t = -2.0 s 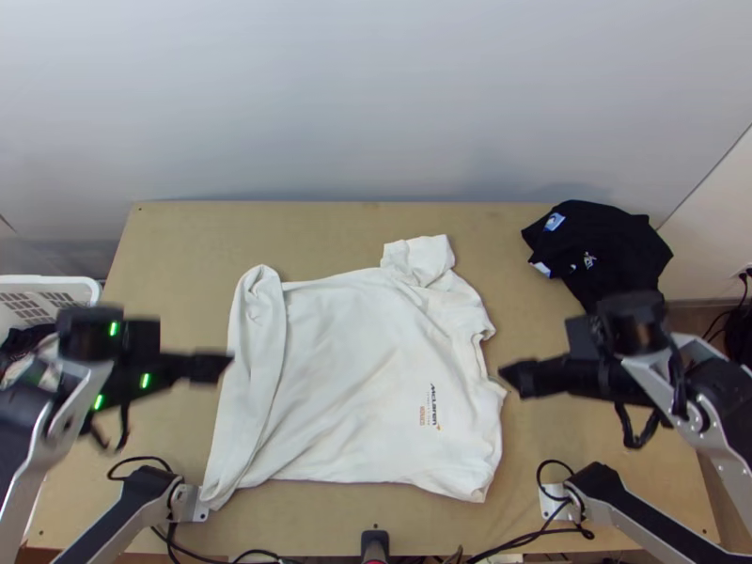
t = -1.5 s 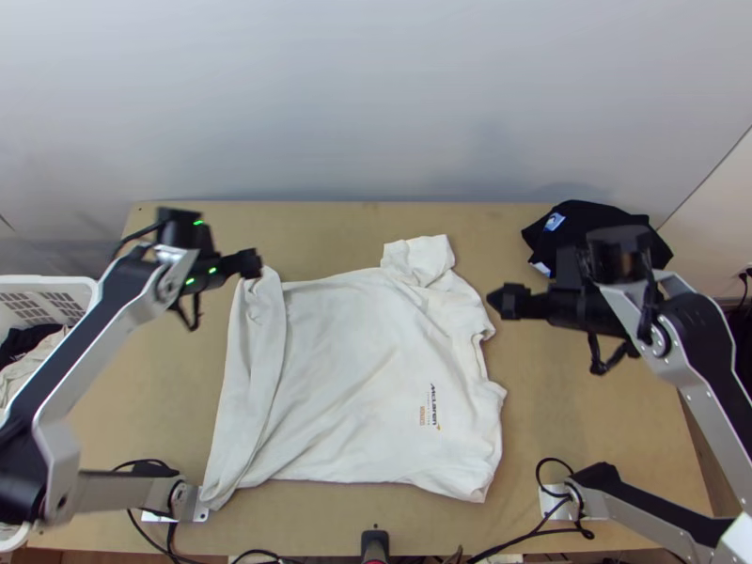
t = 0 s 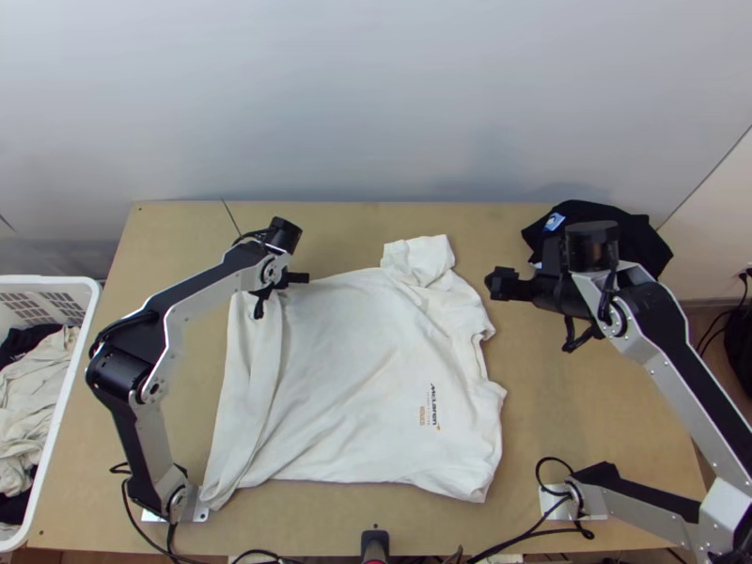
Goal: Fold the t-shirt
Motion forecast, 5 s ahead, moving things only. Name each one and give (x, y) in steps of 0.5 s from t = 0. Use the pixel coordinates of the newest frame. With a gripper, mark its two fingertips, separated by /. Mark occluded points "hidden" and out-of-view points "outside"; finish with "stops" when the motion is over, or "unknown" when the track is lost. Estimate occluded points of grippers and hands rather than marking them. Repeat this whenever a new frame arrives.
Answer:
white printed t-shirt: (362, 378) (360, 377) (359, 375) (356, 371) (354, 368) (351, 349) (360, 297) (384, 231) (391, 243) (386, 331) (387, 342)
robot's left gripper: (261, 276)/(266, 276) (243, 262)/(243, 262) (224, 254)/(224, 254) (223, 252)/(223, 252) (217, 251)/(217, 251) (202, 222)/(202, 222) (165, 189)/(165, 189) (80, 138)/(80, 138) outside outside (185, 212)/(185, 212)
robot's right gripper: (483, 278)/(524, 283) (457, 263)/(496, 269) (432, 246)/(468, 252) (430, 243)/(462, 248) (434, 239)/(437, 239) (465, 188)/(465, 188) (548, 118)/(549, 118) (748, 64)/(749, 64) outside outside (591, 186)/(591, 186)

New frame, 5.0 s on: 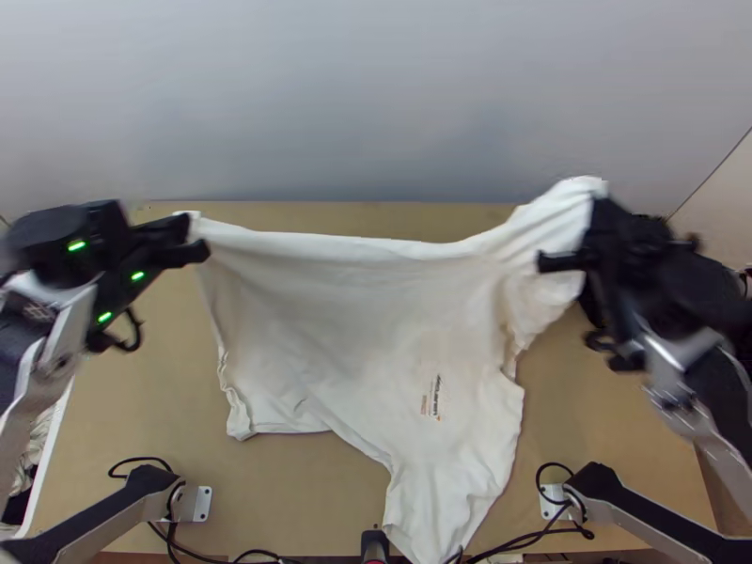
white printed t-shirt: (387, 342) (380, 332) (374, 322) (367, 310) (367, 319) (367, 325) (367, 329) (367, 332) (368, 334) (368, 338) (368, 343)
robot's left gripper: (185, 212)/(185, 212) (205, 201)/(205, 201) (223, 190)/(223, 190) (227, 179)/(227, 179) (232, 189)/(232, 189) (231, 207)/(231, 207) (230, 217)/(230, 217) (231, 223)/(231, 223) (231, 241)/(231, 241) (225, 265)/(225, 265) (221, 291)/(221, 291)
robot's right gripper: (591, 186)/(591, 186) (507, 182)/(507, 182) (498, 156)/(499, 156) (487, 154)/(487, 154) (483, 182)/(483, 182) (479, 204)/(479, 204) (484, 217)/(484, 217) (486, 229)/(486, 229) (489, 241)/(489, 241) (486, 263)/(486, 263) (493, 288)/(493, 288)

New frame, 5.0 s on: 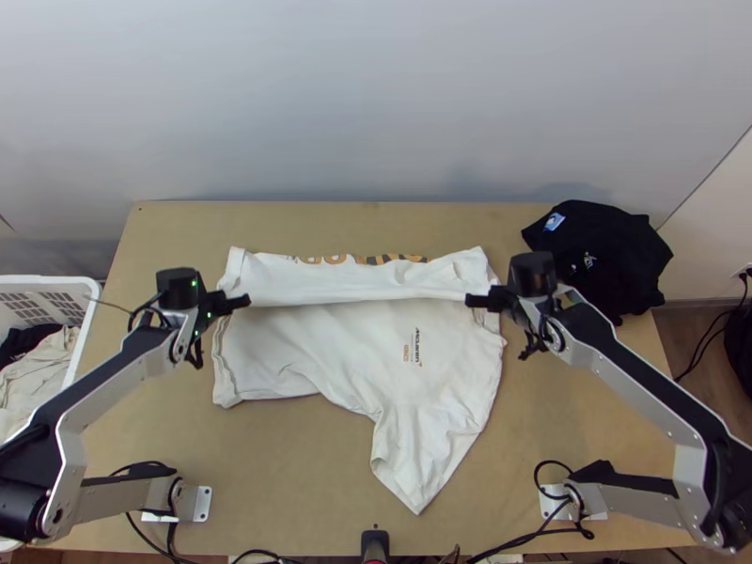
robot's left gripper: (221, 291)/(221, 291) (221, 316)/(221, 316) (204, 323)/(235, 314) (201, 361)/(239, 355) (208, 389)/(239, 387) (223, 385)/(223, 385) (219, 372)/(219, 372) (217, 369)/(217, 369) (214, 368)/(214, 368) (210, 365)/(210, 365) (211, 356)/(211, 356)
robot's right gripper: (493, 288)/(493, 288) (497, 318)/(497, 318) (478, 320)/(512, 319) (488, 311)/(531, 313) (478, 332)/(520, 332) (454, 380)/(492, 372) (433, 451)/(465, 427) (407, 496)/(431, 457) (406, 495)/(424, 458) (417, 459)/(417, 458) (441, 398)/(441, 398)

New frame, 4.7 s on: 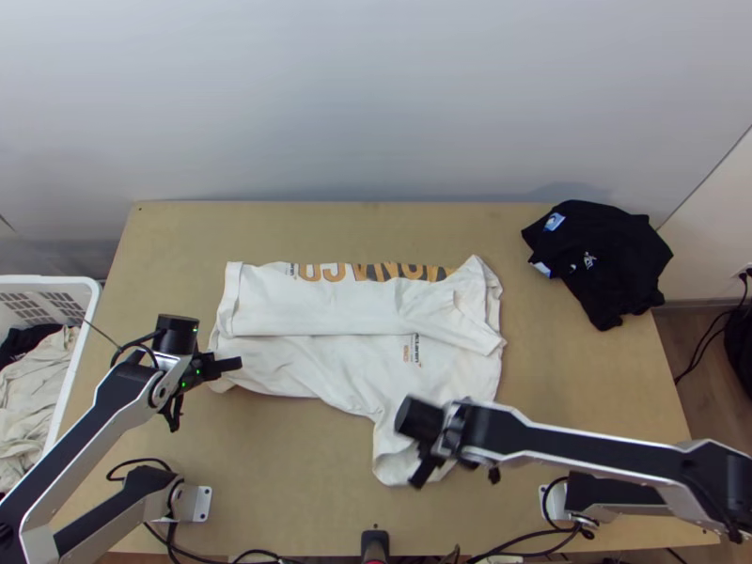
white printed t-shirt: (369, 347) (366, 332) (364, 318) (362, 304) (363, 298) (364, 301) (365, 301) (368, 300) (371, 299) (371, 296) (373, 288)
robot's left gripper: (209, 363)/(209, 363) (213, 344)/(213, 344) (209, 294)/(209, 294) (216, 251)/(216, 251) (224, 243)/(224, 243) (213, 258)/(247, 251) (214, 285)/(250, 280) (231, 295)/(267, 291) (252, 291)/(258, 290) (258, 262)/(264, 261) (278, 228)/(284, 227)
robot's right gripper: (425, 442)/(425, 442) (456, 364)/(456, 364) (481, 290)/(481, 290) (476, 252)/(476, 252) (473, 244)/(473, 244) (454, 246)/(490, 249) (442, 239)/(482, 242) (394, 277)/(437, 270) (381, 295)/(424, 284) (368, 312)/(407, 303) (370, 332)/(406, 324)

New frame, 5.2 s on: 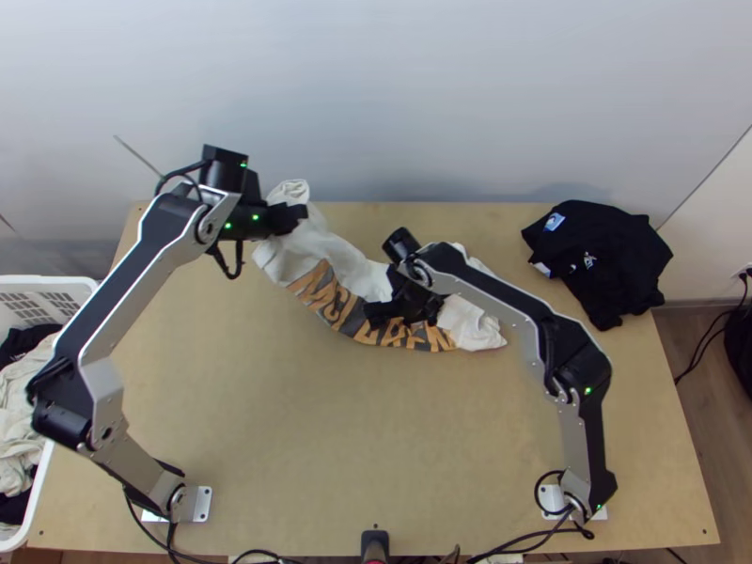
white printed t-shirt: (376, 285) (405, 289) (428, 295) (430, 299) stops
robot's left gripper: (290, 223)/(296, 221) (345, 222)/(351, 222) (426, 252)/(432, 252) (459, 272)/(466, 273) (426, 241)/(468, 245) (338, 234)/(381, 232) (329, 252)/(370, 252) (334, 261)/(374, 262) (324, 253)/(365, 254) (292, 258)/(334, 261) (281, 259)/(323, 261)
robot's right gripper: (373, 328)/(409, 321) (416, 259)/(456, 261) (486, 245)/(526, 257) (501, 270)/(541, 284) (488, 268)/(527, 282) (413, 263)/(452, 270) (456, 321)/(494, 328) (465, 298)/(508, 295) (424, 337)/(459, 306) (409, 354)/(431, 317) (414, 354)/(430, 317)

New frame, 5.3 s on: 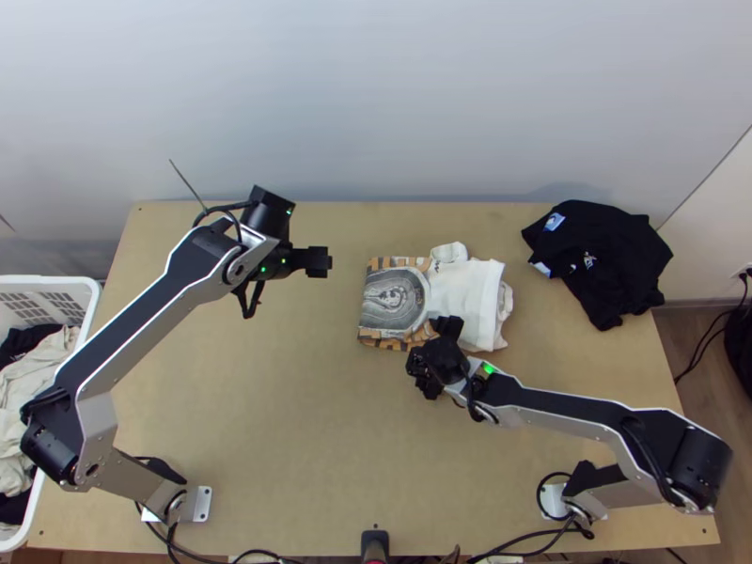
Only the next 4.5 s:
white printed t-shirt: (434, 302) (437, 300) (444, 289) (493, 255) (644, 203) (655, 212) (631, 235) (622, 244) stops
robot's left gripper: (279, 259)/(321, 260) (278, 259)/(320, 260) (279, 259)/(321, 259) (273, 258)/(315, 256) (261, 260)/(303, 257) (244, 267)/(286, 262) (216, 274)/(259, 265) (212, 275)/(255, 267) (155, 254)/(202, 241) (104, 305)/(155, 294)
robot's right gripper: (419, 353)/(431, 316) (425, 330)/(435, 303) (432, 299)/(434, 295) (481, 240)/(485, 238) (662, 185)/(668, 185) (692, 215)/(698, 216) (598, 231)/(603, 231) (599, 247)/(640, 249) (578, 212)/(633, 216) (537, 296)/(590, 296)

